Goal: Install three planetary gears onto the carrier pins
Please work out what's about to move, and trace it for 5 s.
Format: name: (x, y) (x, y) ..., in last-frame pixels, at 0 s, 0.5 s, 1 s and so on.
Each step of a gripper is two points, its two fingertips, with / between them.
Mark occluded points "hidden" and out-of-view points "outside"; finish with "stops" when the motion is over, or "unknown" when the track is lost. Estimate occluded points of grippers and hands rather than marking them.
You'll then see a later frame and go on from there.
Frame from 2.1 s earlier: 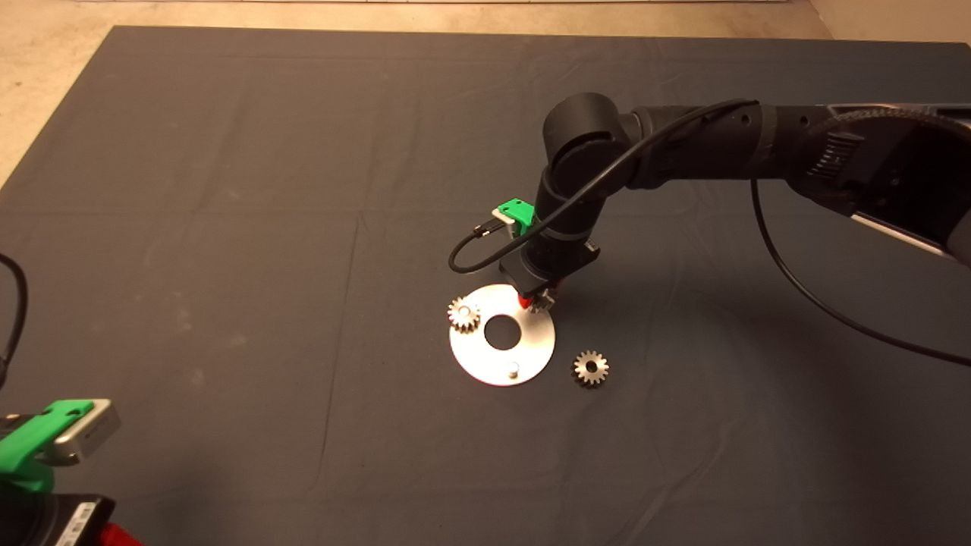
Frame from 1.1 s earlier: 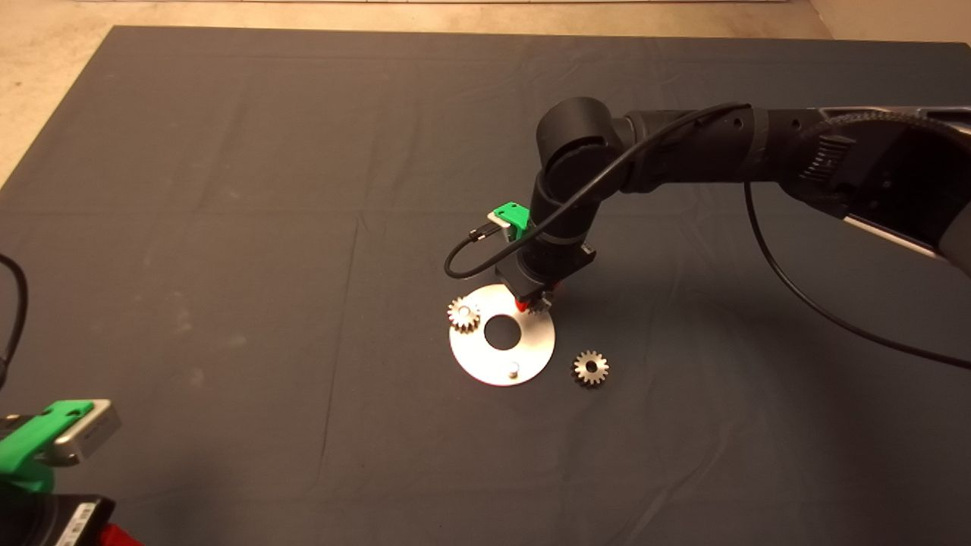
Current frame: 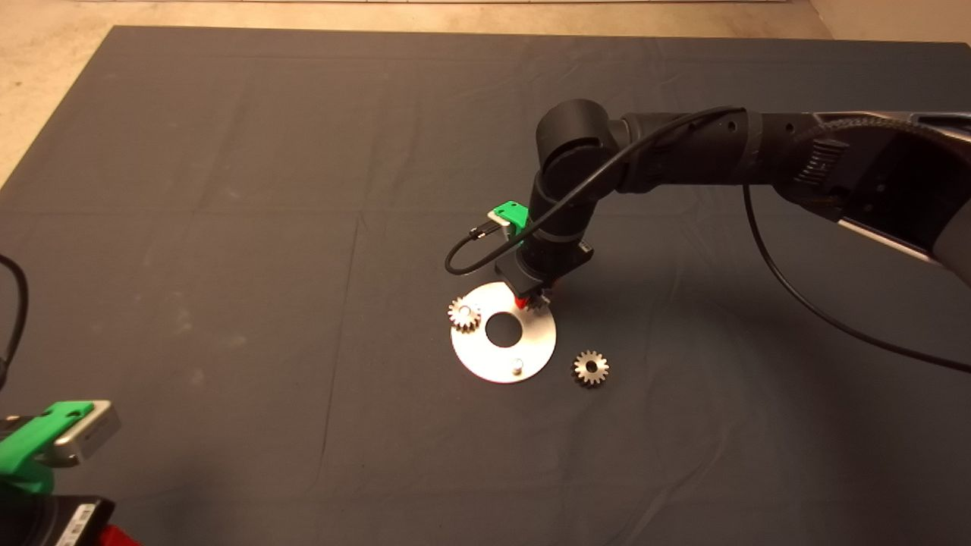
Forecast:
robot's right gripper: (522, 301)/(543, 289) (521, 301)/(543, 289) (520, 300)/(545, 286) (532, 318)/(561, 297) (599, 354)/(629, 325) (623, 386)/(648, 346) (630, 399)/(647, 349) (634, 413)/(642, 358) (632, 417)/(636, 364) (618, 410)/(622, 359) (604, 391)/(610, 340)

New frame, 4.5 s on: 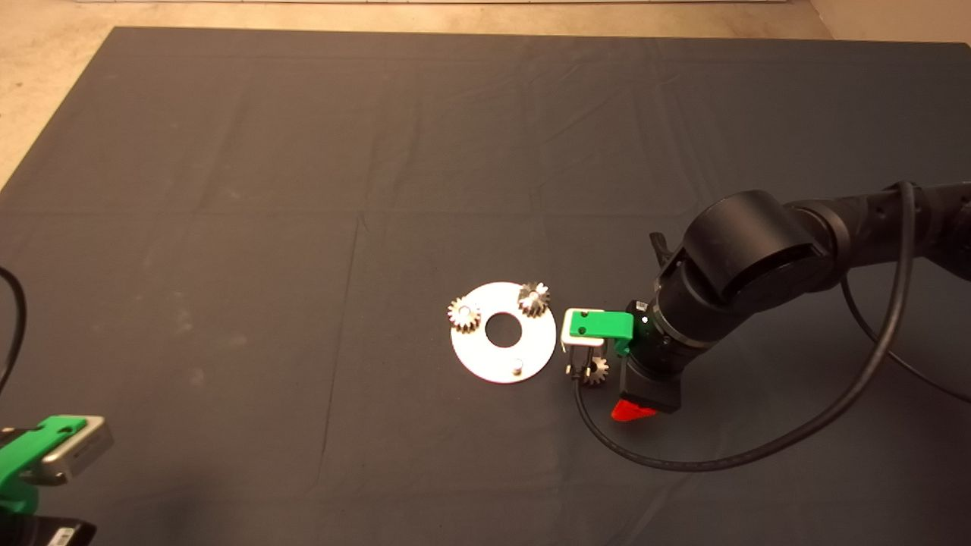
robot's right gripper: (620, 412)/(624, 360) (605, 392)/(611, 341) (600, 387)/(607, 337) (599, 393)/(605, 343) (597, 402)/(603, 351) (589, 399)/(596, 349) (583, 395)/(591, 345) (580, 390)/(588, 341) (579, 388)/(588, 340) (581, 385)/(588, 342) (582, 380)/(588, 344)

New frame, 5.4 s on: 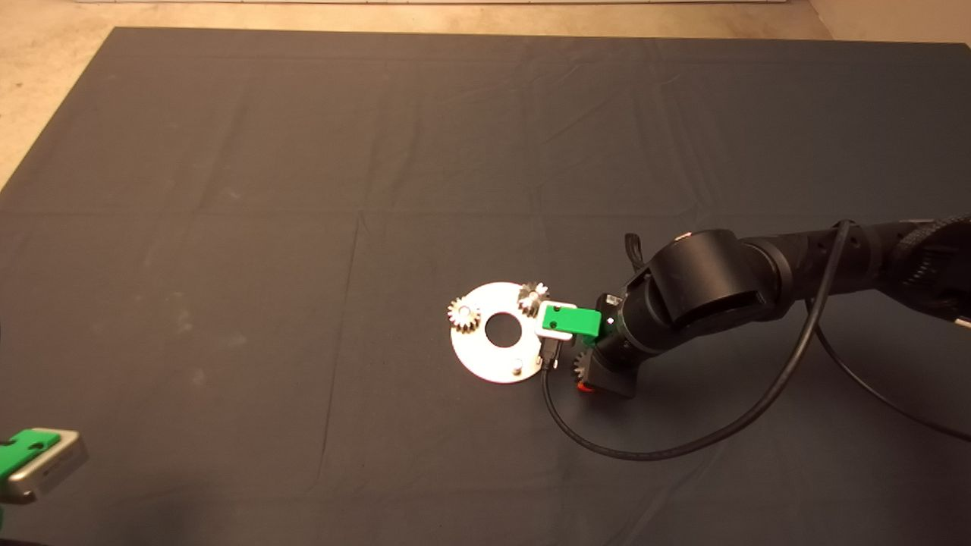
small metal gear: (590, 369) (590, 369) (590, 369) (590, 369) (590, 369) (590, 369) (590, 369) (591, 368) (589, 366) (576, 365) (547, 367)
robot's right gripper: (582, 380)/(589, 344) (582, 379)/(588, 345) (582, 379)/(588, 346) (584, 383)/(590, 350) (589, 386)/(594, 356) (590, 385)/(594, 358) (590, 385)/(595, 359) (590, 385)/(595, 360) (593, 381)/(597, 355) (580, 380)/(583, 352) (551, 385)/(555, 356)

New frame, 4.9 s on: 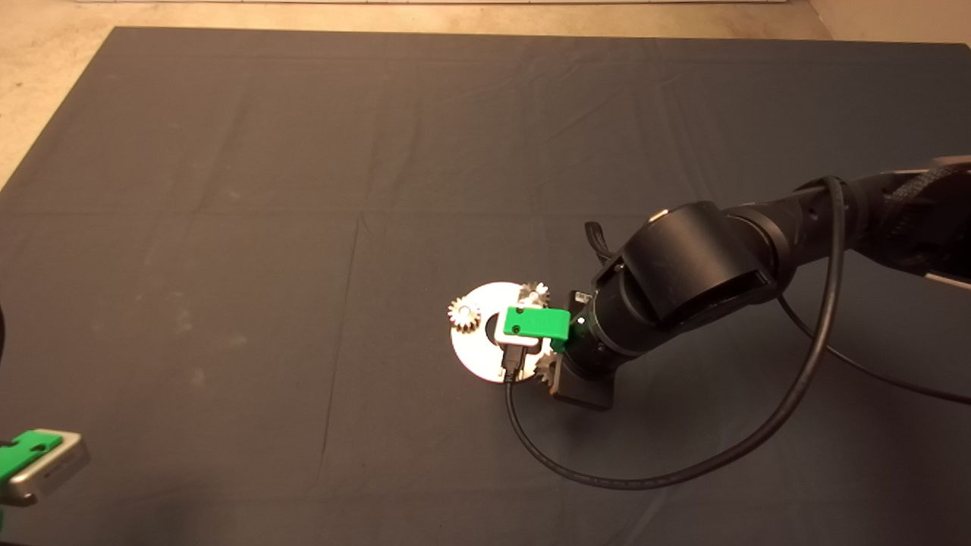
small metal gear: (552, 369) (532, 363) (525, 358) (524, 351) (523, 350) (522, 350) (521, 352) (518, 356) (517, 362) stops
robot's right gripper: (555, 386)/(559, 358) (535, 381)/(540, 352) (526, 375)/(532, 347) (525, 368)/(531, 341) (525, 367)/(532, 340) (523, 368)/(530, 341) (522, 368)/(529, 342) (519, 373)/(526, 346) (518, 379)/(525, 352) stops

